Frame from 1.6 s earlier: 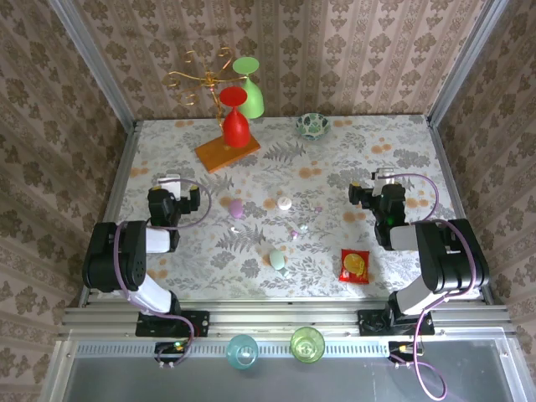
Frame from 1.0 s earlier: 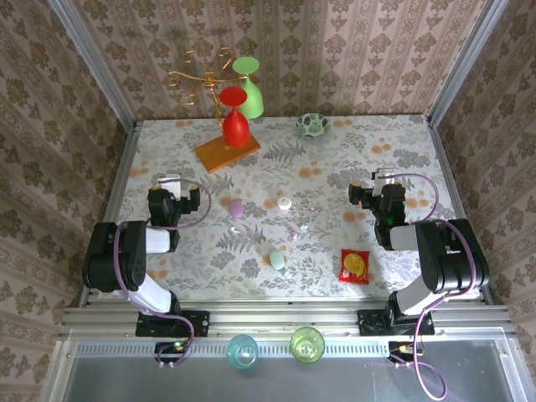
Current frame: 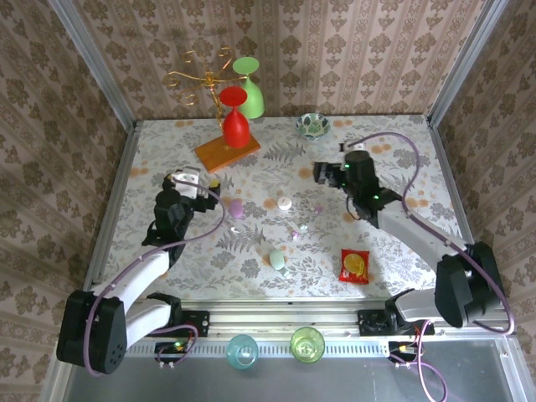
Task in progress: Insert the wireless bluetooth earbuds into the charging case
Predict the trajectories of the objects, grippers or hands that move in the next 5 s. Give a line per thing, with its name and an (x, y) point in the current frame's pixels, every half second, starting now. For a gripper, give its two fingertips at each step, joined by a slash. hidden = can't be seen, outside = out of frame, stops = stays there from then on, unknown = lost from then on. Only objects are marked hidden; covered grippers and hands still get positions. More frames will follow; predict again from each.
white charging case: (284, 203) hidden hidden hidden hidden hidden hidden (272, 201) (268, 190) (259, 166) (270, 159)
robot's left gripper: (181, 174)/(212, 180) (190, 174)/(220, 182) (190, 174)/(220, 183) (191, 175)/(221, 183) (204, 171)/(232, 181) (223, 195)/(243, 195) (257, 204)/(265, 199) (268, 205)/(274, 200) (272, 201)/(273, 199) (255, 164)/(256, 164) (268, 158)/(269, 159)
robot's right gripper: (321, 164)/(350, 164) (278, 194)/(303, 193) (275, 200)/(293, 200) (279, 203)/(291, 202) (279, 209)/(288, 204) (276, 215)/(280, 205) (272, 212)/(275, 202) (271, 208)/(274, 198) (271, 210)/(276, 196) (289, 182)/(301, 172) (287, 158)/(288, 156)

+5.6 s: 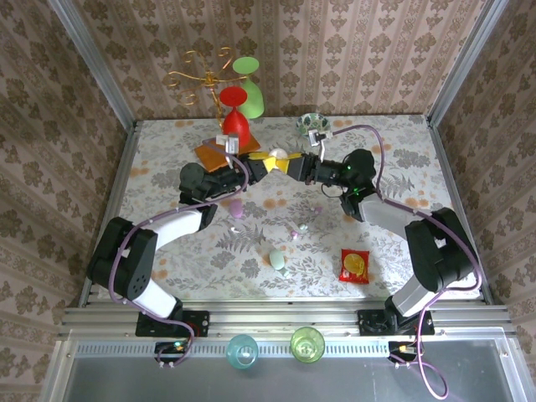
white charging case: (278, 157) (279, 163) (280, 169) (281, 175) (280, 176) (279, 176) (279, 176) (278, 176) (278, 177) (277, 179) (277, 184)
robot's left gripper: (275, 157)/(275, 159) (275, 162)/(276, 168) (279, 174)/(279, 175) (279, 175)/(279, 177) (278, 176)/(278, 178) (276, 175)/(276, 177) (277, 173)/(277, 177) (279, 173)/(278, 180) (280, 175)/(279, 184) (280, 180)/(280, 184) (278, 186)/(278, 190)
robot's right gripper: (277, 163)/(277, 161) (281, 172)/(282, 170) (281, 178)/(282, 176) (281, 181)/(282, 174) (285, 181)/(287, 172) (286, 178)/(287, 171) (285, 176)/(286, 174) (285, 177)/(286, 175) (285, 178)/(285, 176) (283, 182)/(284, 176) (283, 177)/(287, 168)

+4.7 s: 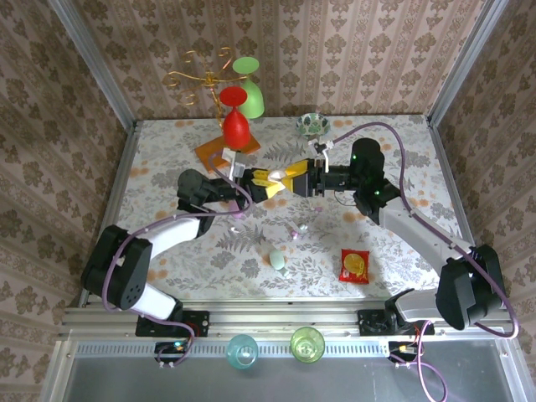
robot's right gripper: (283, 179)/(285, 172) (282, 177)/(288, 166) (281, 176)/(290, 162) (279, 183)/(285, 169) (280, 175)/(286, 164) (282, 183)/(289, 168) (282, 184)/(285, 173) (282, 183)/(282, 179) (283, 181)/(284, 178) (281, 184)/(282, 180) (283, 179)/(288, 170)

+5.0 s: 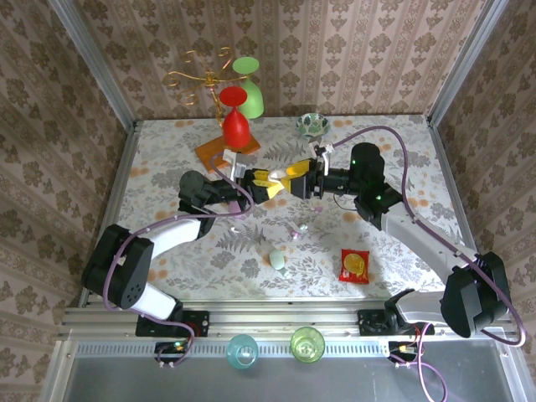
robot's right gripper: (283, 179)/(288, 170) (283, 171)/(291, 161) (288, 173)/(297, 158) (308, 178)/(330, 176) (305, 201)/(321, 201) (302, 206)/(317, 205) (298, 213)/(312, 212) (296, 209)/(310, 207) (296, 202)/(311, 197) (299, 213)/(311, 209) (298, 202)/(315, 198)

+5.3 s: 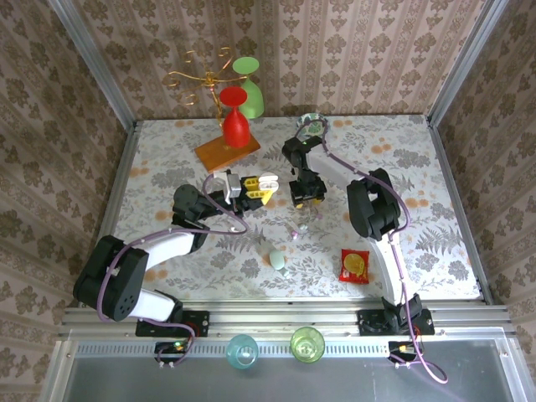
white earbud: (307, 209) (307, 209) (307, 210) hidden hidden hidden hidden (269, 176) stops
robot's left gripper: (269, 185)/(271, 190) (269, 186)/(271, 191) (269, 186)/(271, 191) (270, 186)/(271, 191) (271, 187)/(273, 192) (271, 182)/(273, 186) (271, 180)/(273, 184) (272, 179)/(273, 183) (272, 178)/(273, 182) stops
robot's right gripper: (301, 206)/(314, 203) (303, 210)/(313, 207) (304, 211)/(310, 209) (309, 207)/(315, 205) (306, 180)/(311, 179) (289, 172)/(294, 169) (278, 171)/(282, 168) (271, 172)/(275, 169) (269, 172)/(273, 169) (267, 175)/(273, 171) (266, 173)/(284, 162)

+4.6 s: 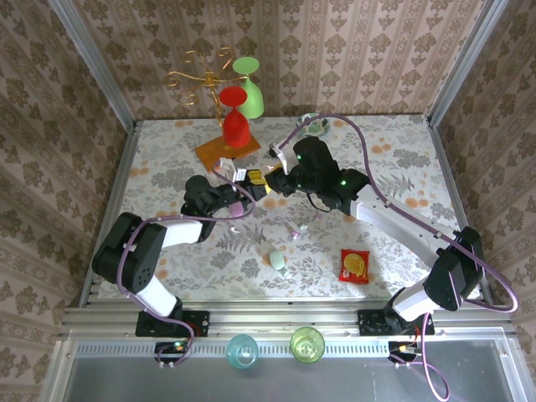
white charging case: (268, 175) (267, 173) (267, 173) (267, 172) (267, 170) (266, 169) (262, 167) (258, 165) (240, 157) (223, 154) (221, 162)
white earbud: (267, 174) (267, 173) (267, 173) (267, 172) (268, 171) (267, 170) (263, 168) (260, 166) (242, 158) (224, 156) (222, 163)
robot's left gripper: (271, 176)/(273, 180) (270, 175)/(272, 179) (270, 175)/(272, 179) (270, 175)/(272, 179) (268, 173)/(270, 177) (268, 172)/(270, 176) (268, 172)/(270, 176) (267, 172)/(269, 176) (241, 158)/(244, 162) (219, 154)/(223, 158) (221, 164)/(226, 169)
robot's right gripper: (267, 176)/(273, 171) (268, 168)/(288, 158) (267, 171)/(286, 163) (270, 173)/(289, 166) (278, 173)/(297, 166) (275, 180)/(294, 170) (274, 173)/(292, 166) (280, 170)/(299, 164) (279, 188)/(298, 185) (235, 217)/(253, 209) (227, 229)/(238, 222)

